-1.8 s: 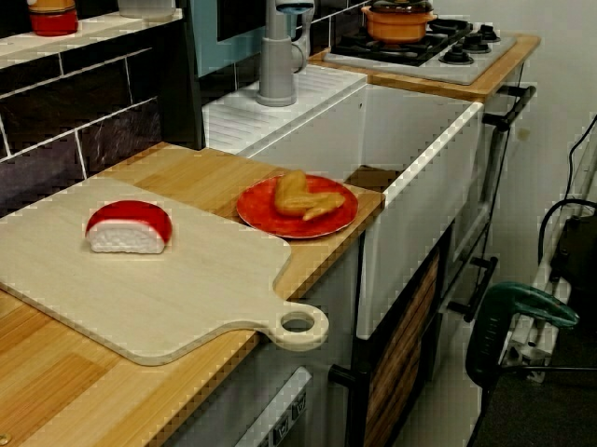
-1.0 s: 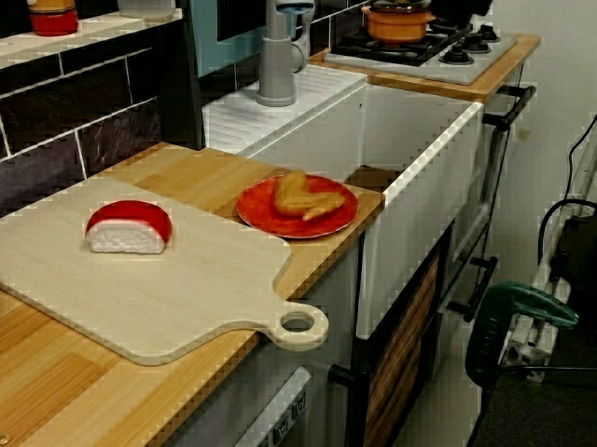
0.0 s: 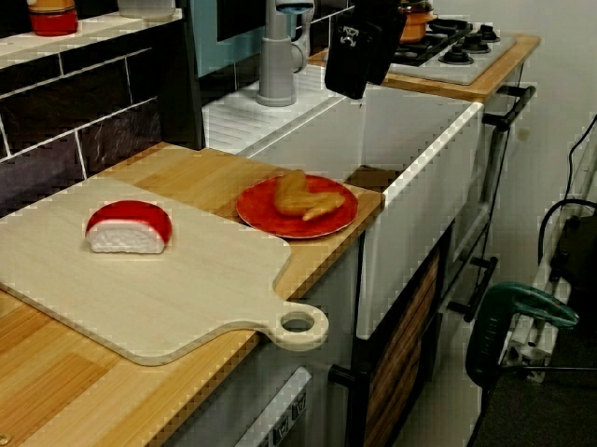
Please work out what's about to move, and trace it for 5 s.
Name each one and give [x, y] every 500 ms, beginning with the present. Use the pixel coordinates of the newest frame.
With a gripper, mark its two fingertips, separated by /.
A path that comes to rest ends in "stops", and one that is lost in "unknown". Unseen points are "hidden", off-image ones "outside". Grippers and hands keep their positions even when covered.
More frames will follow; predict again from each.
black robot gripper: [343, 94]/[372, 80] [343, 94]/[372, 80] [336, 108]/[365, 93] [317, 144]/[348, 126] [298, 180]/[331, 158] [283, 179]/[322, 162] [276, 183]/[319, 168] [283, 195]/[326, 177] [285, 199]/[327, 180] [288, 202]/[329, 182] [293, 203]/[334, 182]

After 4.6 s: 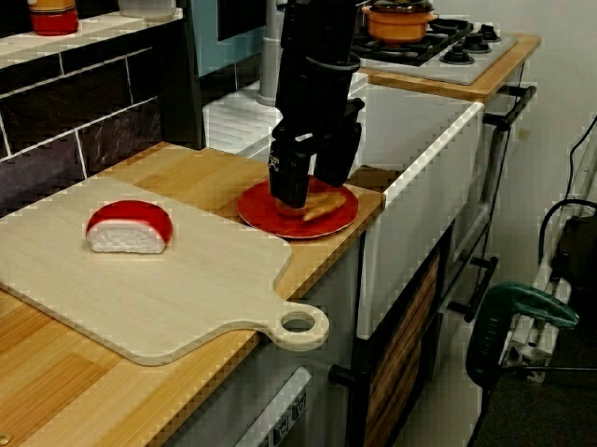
toy chicken wing: [305, 197] [305, 197] [304, 198] [303, 198] [302, 198] [297, 196] [295, 193] [295, 191] [295, 188] [292, 191] [290, 193]
black robot gripper: [288, 203]/[329, 183] [294, 203]/[335, 182] [296, 208]/[336, 187] [297, 215]/[336, 194] [298, 222]/[337, 201] [299, 222]/[332, 203] [303, 219]/[332, 202] [307, 215]/[333, 200] [312, 211]/[334, 198] [311, 201]/[329, 191] [308, 198]/[331, 184]

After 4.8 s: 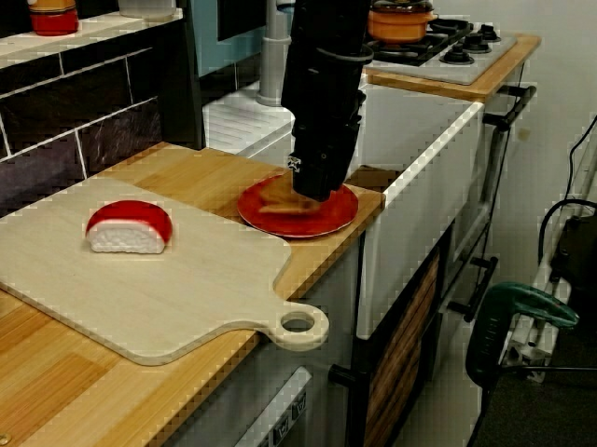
black robot gripper: [311, 196]/[326, 186] [303, 203]/[337, 181] [291, 189]/[340, 178] [276, 174]/[338, 177] [251, 176]/[316, 177] [259, 183]/[323, 182] [264, 191]/[326, 188] [262, 199]/[324, 196] [258, 202]/[320, 197] [254, 204]/[315, 196] [249, 206]/[310, 196]

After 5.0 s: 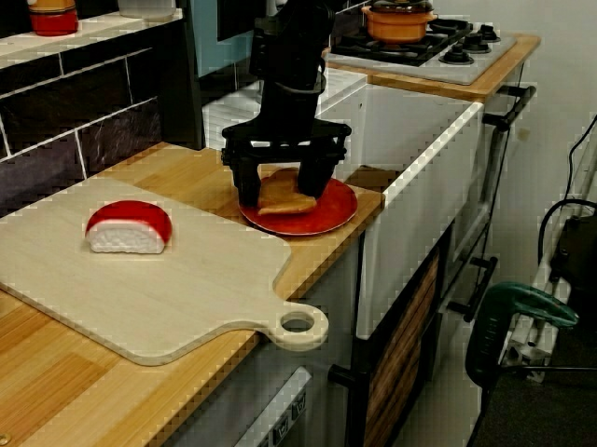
black robot gripper: [249, 206]/[310, 196] [254, 203]/[304, 194] [260, 200]/[297, 192] [269, 194]/[290, 189] [266, 200]/[295, 187] [263, 206]/[300, 184] [268, 204]/[291, 177] [272, 202]/[281, 171] [280, 197]/[278, 165] [289, 192]/[276, 160] [296, 191]/[274, 161]

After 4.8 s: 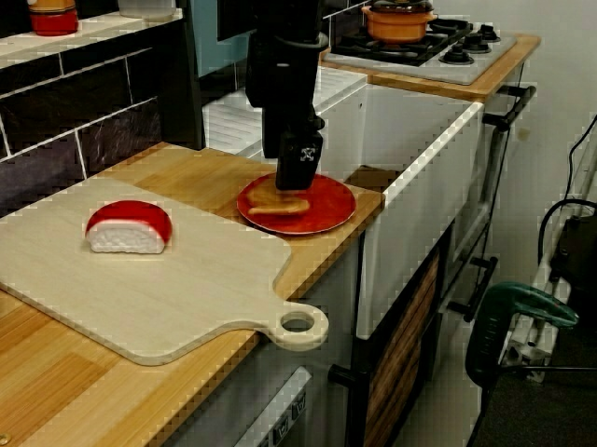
toy chicken wing: [278, 194] [280, 195] [282, 196] [282, 197] [282, 197] [283, 199] [287, 200] [294, 199] [301, 197] [307, 197] [307, 197]
black robot gripper: [294, 189]/[275, 157] [298, 194]/[273, 166] [302, 200]/[271, 174] [304, 203]/[270, 177] [304, 206]/[271, 178] [301, 201]/[274, 178] [298, 194]/[275, 176] [296, 186]/[271, 167] [294, 178]/[267, 159] [295, 172]/[268, 152] [310, 176]/[288, 149]

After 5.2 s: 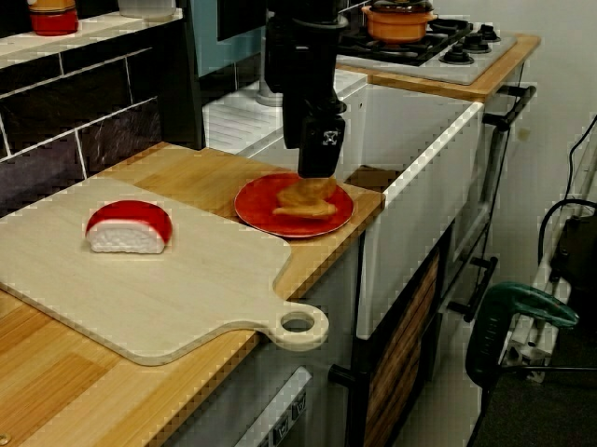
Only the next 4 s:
black robot gripper: [316, 177]/[296, 148] [300, 165]/[312, 141] [289, 158]/[328, 142] [287, 158]/[342, 156] [292, 156]/[353, 159] [299, 154]/[363, 159] [300, 154]/[365, 162] [292, 158]/[355, 170] [289, 170]/[351, 182]

